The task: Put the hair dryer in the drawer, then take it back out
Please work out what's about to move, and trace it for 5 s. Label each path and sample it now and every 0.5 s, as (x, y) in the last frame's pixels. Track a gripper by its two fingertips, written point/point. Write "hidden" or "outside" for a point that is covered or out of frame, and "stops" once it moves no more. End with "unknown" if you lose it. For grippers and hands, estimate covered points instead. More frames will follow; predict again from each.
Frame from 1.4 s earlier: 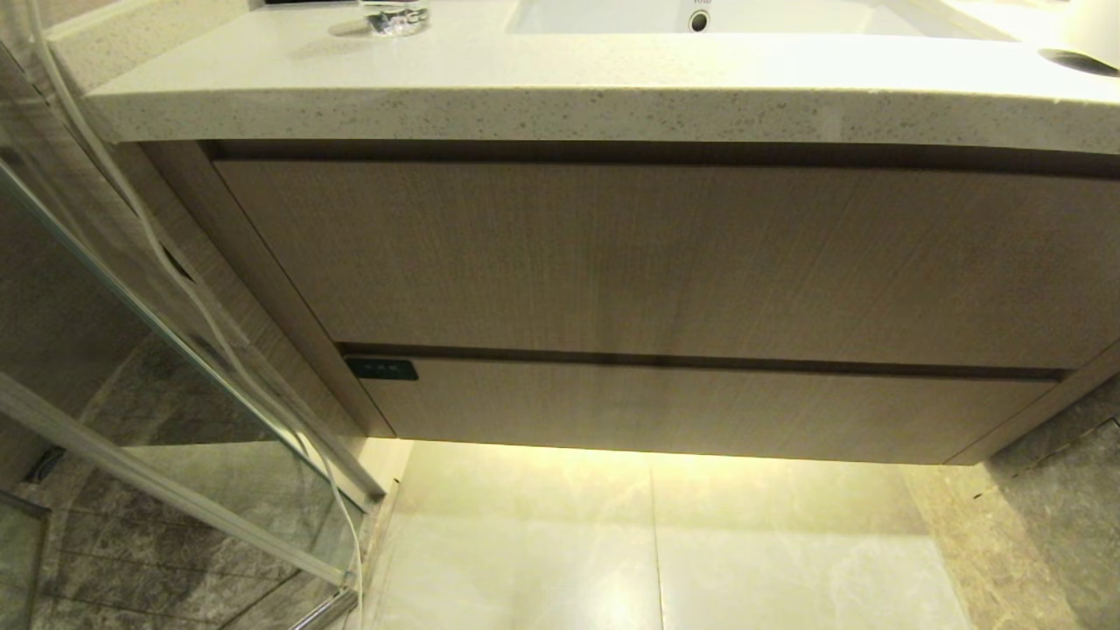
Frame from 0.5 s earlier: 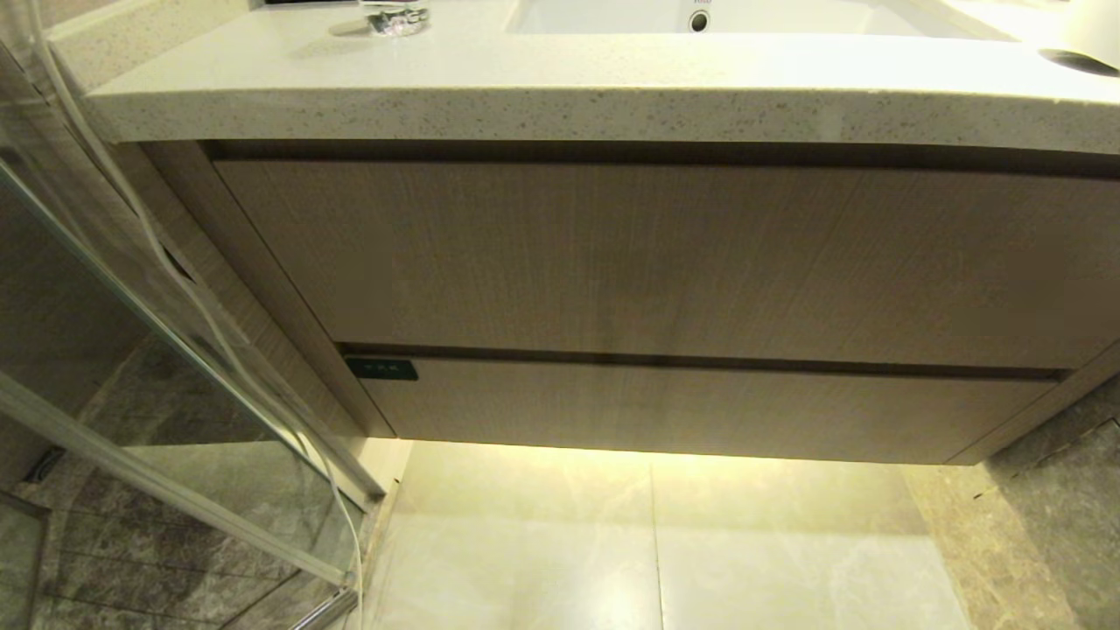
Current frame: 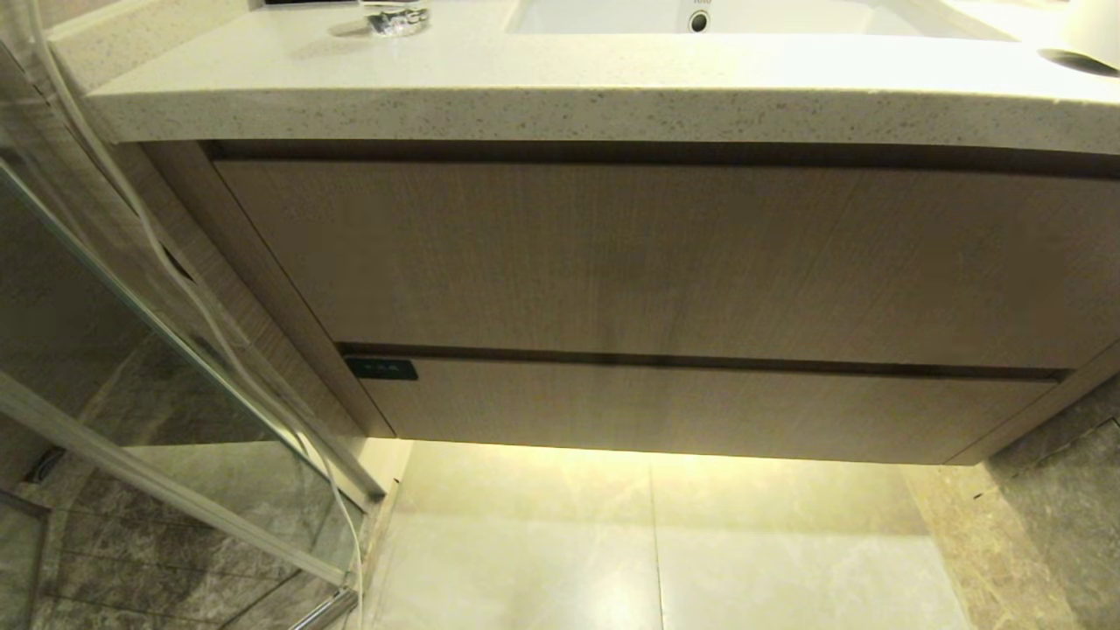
robot's right gripper: outside outside outside outside (945, 586)/(944, 581) (839, 517)/(838, 514) (746, 476)/(744, 418) (726, 467)/(724, 393) (728, 447)/(728, 371) stops

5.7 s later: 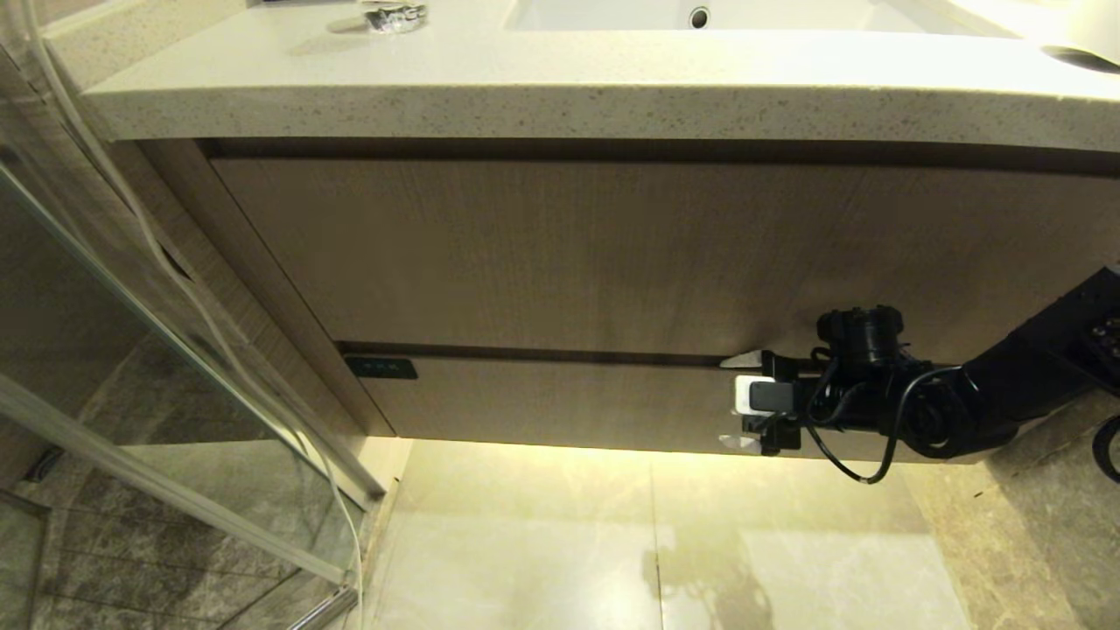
wooden vanity drawer with green label: (686, 409) (686, 410) (688, 427) (693, 475) (692, 456) (692, 438) (692, 429) (693, 435) (694, 441) (694, 451) (693, 467)
robot's right gripper: (720, 432)/(721, 358) (722, 444)/(722, 371) (750, 503)/(739, 425) (778, 533)/(764, 450) (891, 548)/(868, 435) outside/(1008, 491) outside/(997, 478) outside/(994, 488) outside/(963, 514) (887, 519)/(884, 474) (816, 444)/(816, 442)

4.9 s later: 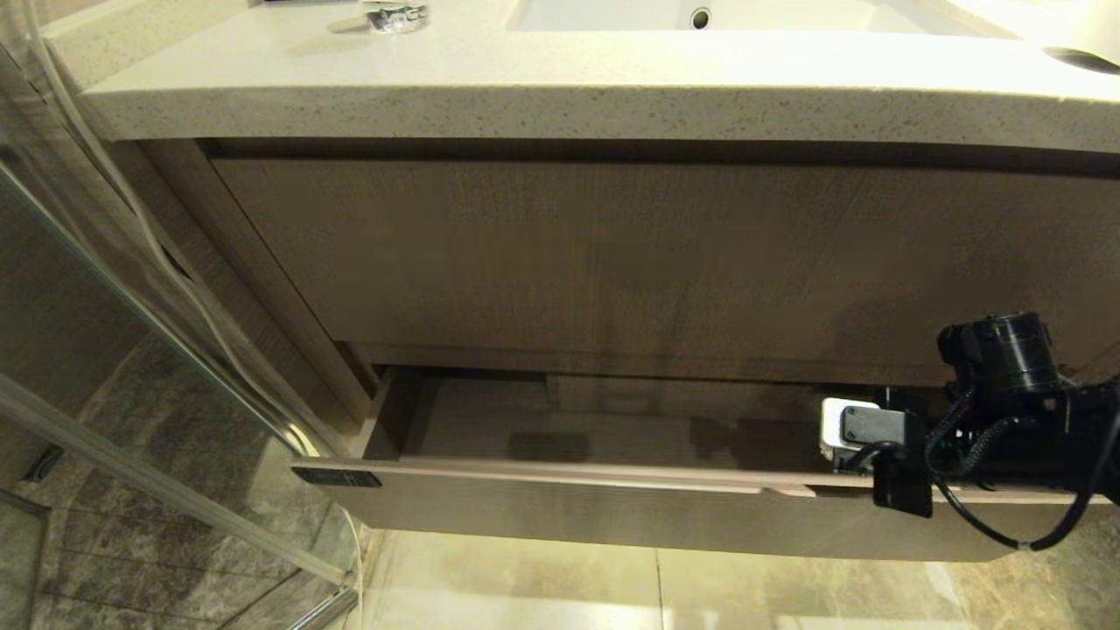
wooden vanity drawer with green label: (693, 464) (693, 485) (693, 502) (694, 517) stops
robot's right gripper: (822, 447)/(822, 445) (806, 466)/(806, 464) (819, 520)/(819, 517) (823, 568)/(822, 565) (843, 586)/(843, 583) (950, 480)/(950, 477) outside outside outside outside outside

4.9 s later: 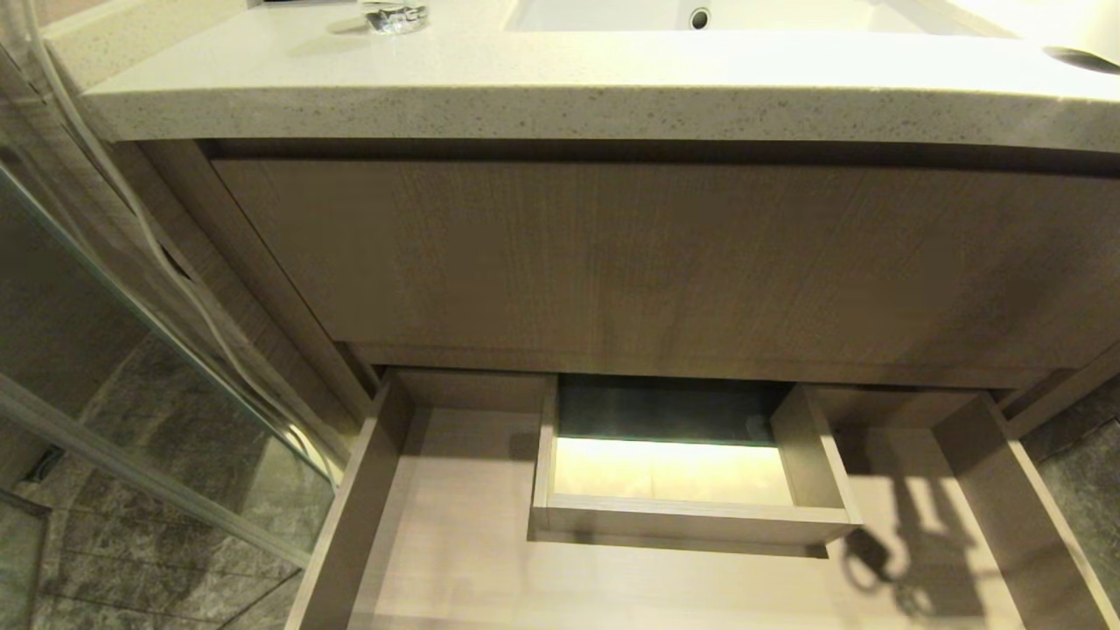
white hair dryer: (1095, 31) (1095, 31) (1095, 31) (1095, 31) (1095, 31) (1092, 28) (1090, 30) (1091, 27) (1109, 11) hidden hidden
robot's right gripper: outside outside outside outside (1106, 48)/outside (1067, 58)/outside (1085, 37)/outside (1113, 15)/outside outside outside outside

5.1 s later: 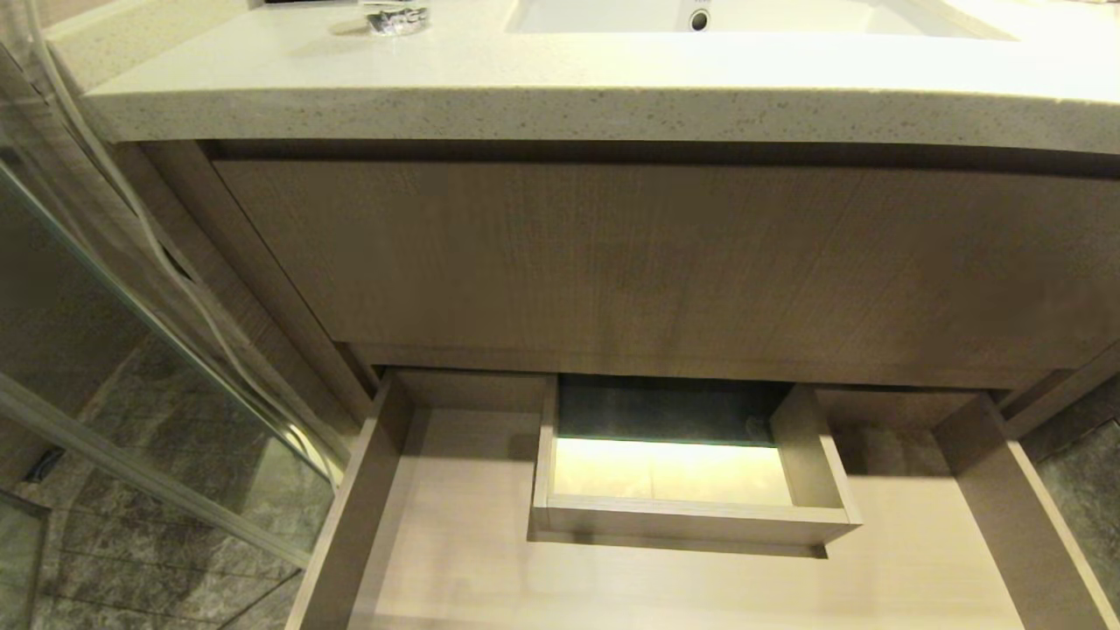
white hair dryer: hidden hidden (1108, 592) (1089, 520) (1051, 494) (1024, 511) (1003, 540) (978, 542) (943, 525) (926, 520) (919, 521)
robot's right gripper: outside outside outside (1104, 546)/outside (1034, 491)/(1058, 473) (989, 508)/(1010, 491) (972, 547)/(991, 531) (960, 550)/(980, 536) (915, 513)/(935, 501) (893, 518)/(921, 502) (904, 500)/(944, 477)

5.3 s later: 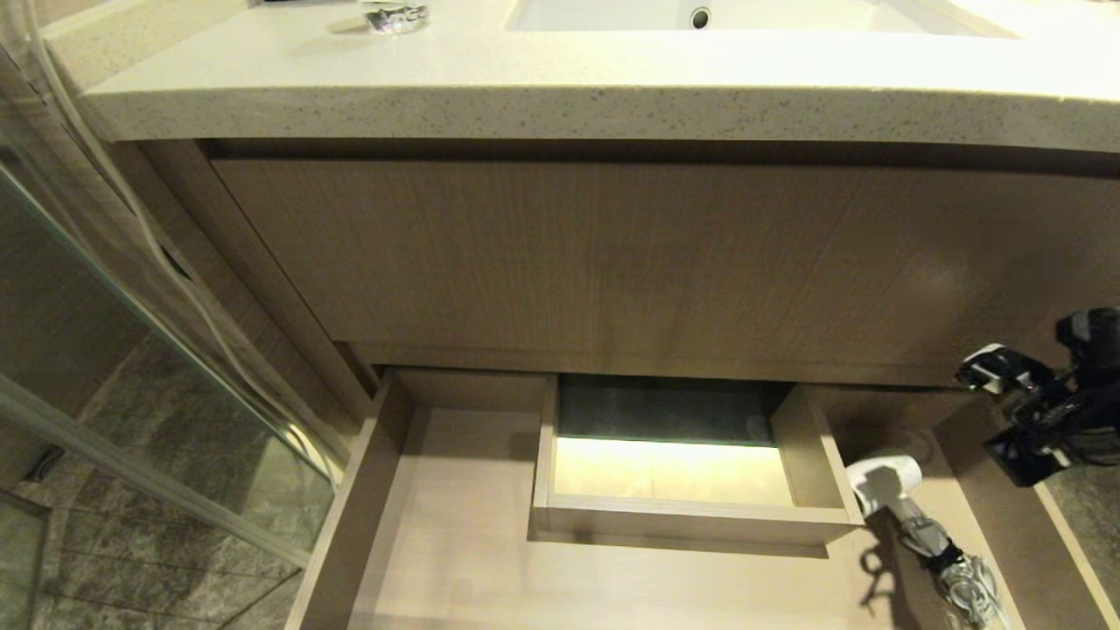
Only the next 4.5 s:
robot's right gripper: (988, 448)/(1003, 439) outside outside outside outside outside outside outside outside outside

